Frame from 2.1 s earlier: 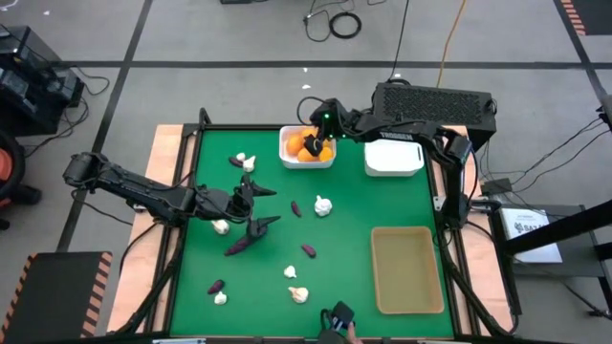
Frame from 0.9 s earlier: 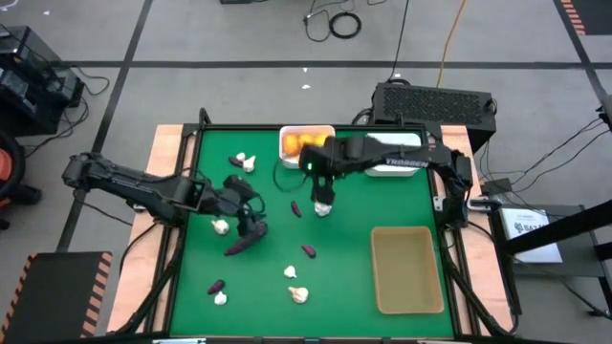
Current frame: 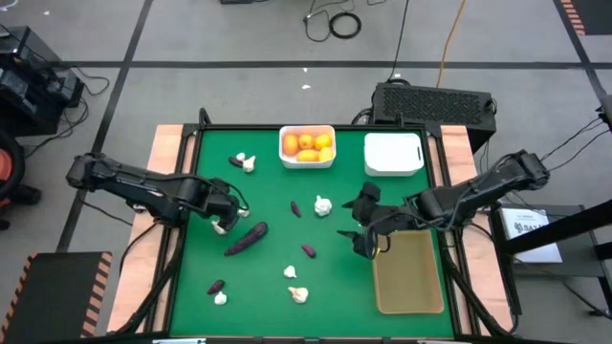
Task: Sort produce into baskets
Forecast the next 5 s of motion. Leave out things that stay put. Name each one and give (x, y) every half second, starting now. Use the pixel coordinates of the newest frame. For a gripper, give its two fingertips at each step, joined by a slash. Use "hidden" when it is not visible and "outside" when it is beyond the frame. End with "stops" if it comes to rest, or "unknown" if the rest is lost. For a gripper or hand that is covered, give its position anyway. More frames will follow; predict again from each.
large cream garlic bulb: (221, 226) (221, 226) (221, 226) (221, 226) (224, 226) (250, 220) (305, 197) (353, 163) (383, 151) (392, 149) (401, 148)
robot's left gripper: (209, 206)/(228, 218) (212, 211)/(231, 222) (212, 220)/(231, 230) (213, 222)/(231, 232) (215, 223)/(228, 230) (250, 216)/(261, 224) (304, 193)/(312, 204) (356, 150)/(365, 161) (386, 142)/(394, 154) (384, 134)/(394, 150) (374, 134)/(385, 153)
robot's right gripper: (337, 231)/(342, 208) (337, 242)/(341, 218) (340, 245)/(343, 221) (339, 244)/(342, 221) (339, 244)/(342, 221) (339, 244)/(342, 221) (343, 249)/(347, 227) (349, 256)/(353, 233) (355, 260)/(359, 237) stops

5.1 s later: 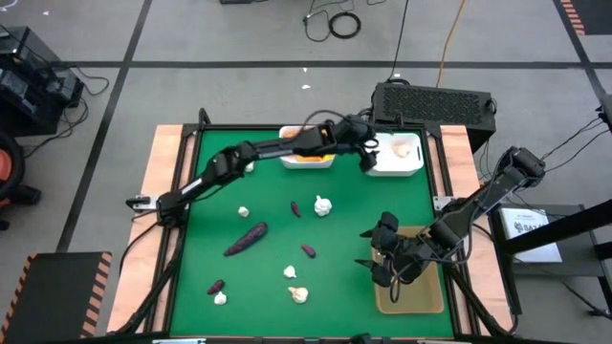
small white garlic bulb: (290, 272) (290, 272) (290, 272) (290, 272) (290, 272) (290, 272) (290, 272) (290, 272) (292, 260) hidden hidden
robot's left gripper: (367, 132)/(378, 151) (311, 123)/(319, 145) (263, 135)/(273, 157) (238, 166)/(250, 183) stops
robot's right gripper: (356, 260)/(360, 237) (350, 252)/(356, 229) (335, 232)/(343, 209) (309, 250)/(311, 226) (285, 273)/(282, 249) (287, 278)/(285, 257) (288, 278)/(287, 260) (289, 273)/(289, 264) (293, 260)/(292, 253) (328, 209)/(328, 202) (366, 170)/(368, 163)

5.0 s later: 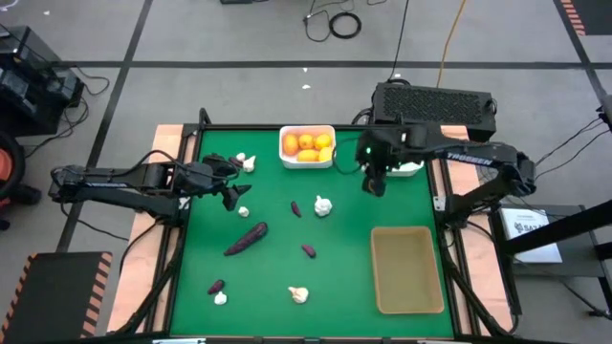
long-stemmed garlic bulb: (249, 164) (249, 164) (249, 164) (249, 164) (249, 164) (249, 164) (249, 164) (249, 164) (249, 164) (278, 143) (315, 149)
robot's left gripper: (240, 170)/(252, 186) (241, 171)/(253, 187) (246, 175)/(257, 190) (242, 169)/(252, 182) (231, 158)/(247, 166) (237, 157)/(254, 165) (242, 159)/(258, 167) (242, 162)/(256, 169) (246, 164)/(255, 168) (255, 153)/(263, 157) (312, 149)/(318, 154)
robot's right gripper: (366, 170)/(368, 163) (382, 142)/(386, 137) (388, 137)/(397, 130) (382, 134)/(395, 125) (359, 149)/(369, 138) (342, 187)/(346, 171) (328, 232)/(330, 214) (323, 244)/(325, 226) (324, 246)/(326, 228) (329, 259)/(330, 241) (336, 261)/(340, 244)

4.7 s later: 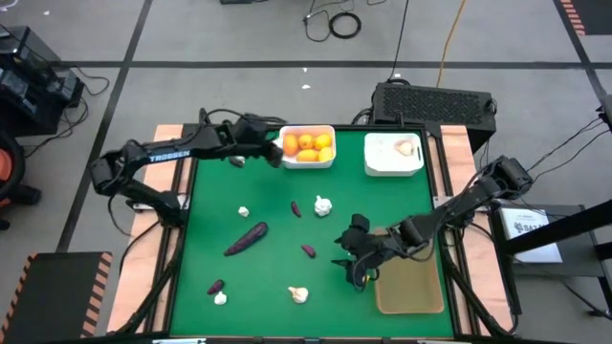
long-stemmed garlic bulb: (278, 143) (339, 152) (366, 150) (378, 150) (379, 151) stops
robot's left gripper: (274, 145)/(281, 149) (337, 152)/(342, 158) (376, 155)/(380, 161) (381, 158)/(385, 164) (376, 145)/(384, 156) (352, 143)/(359, 159) (281, 139)/(287, 158) (236, 140)/(246, 159) (252, 180)/(258, 197) (259, 179)/(265, 198) (261, 183)/(265, 203)
robot's right gripper: (332, 260)/(335, 242) (338, 266)/(342, 248) (344, 263)/(348, 246) (345, 261)/(348, 244) (345, 261)/(348, 244) (344, 261)/(347, 244) (336, 255)/(341, 237) (327, 232)/(335, 216) (324, 207)/(332, 193) (319, 209)/(323, 194) (319, 211)/(324, 197)

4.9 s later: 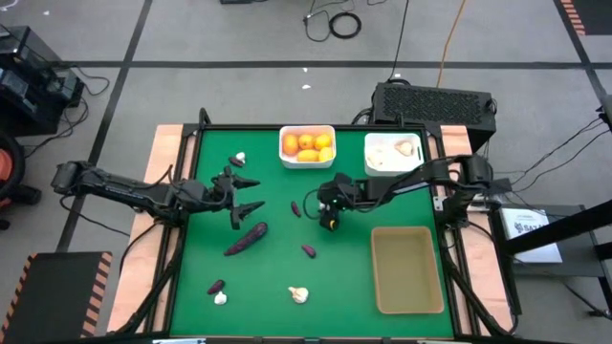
large white garlic bulb: (323, 206) (325, 205) hidden hidden (392, 148) (392, 151) stops
robot's left gripper: (261, 183)/(265, 203) (261, 183)/(265, 203) (261, 184)/(265, 203) (261, 184)/(265, 203) (261, 184)/(265, 203) (261, 183)/(265, 202) (244, 167)/(257, 178) (232, 151)/(247, 158) (235, 151)/(250, 158) (236, 152)/(248, 157) (239, 156)/(246, 159)
robot's right gripper: (318, 211)/(323, 197) (320, 209)/(324, 199) (326, 201)/(330, 191) (362, 156)/(369, 148) (380, 142)/(389, 136) (378, 143)/(392, 135) (357, 159)/(369, 149) (321, 210)/(326, 192) (315, 247)/(316, 227) (315, 251)/(316, 232) (315, 252)/(316, 233)

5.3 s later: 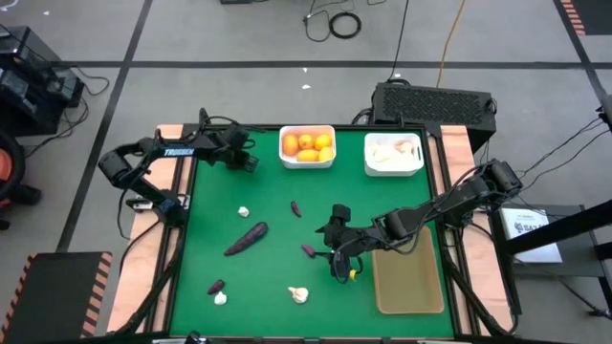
small white garlic bulb: hidden (288, 147) (341, 149) (378, 156) (385, 161) stops
robot's left gripper: (240, 156)/(246, 159) (280, 147)/(284, 150) (342, 151)/(346, 157) (386, 158)/(388, 163) (382, 149)/(385, 157) (365, 143)/(371, 158) (285, 154)/(289, 171) (234, 176)/(239, 195) (234, 195)/(242, 211) (233, 200)/(240, 215) (236, 202)/(242, 218)
robot's right gripper: (315, 252)/(316, 233) (317, 252)/(318, 233) (322, 251)/(323, 232) (334, 247)/(336, 228) (333, 247)/(335, 228) (333, 247)/(335, 228) (324, 250)/(326, 231) (305, 274)/(304, 255) (303, 281)/(301, 261) (301, 301)/(295, 282) (295, 301)/(291, 282)

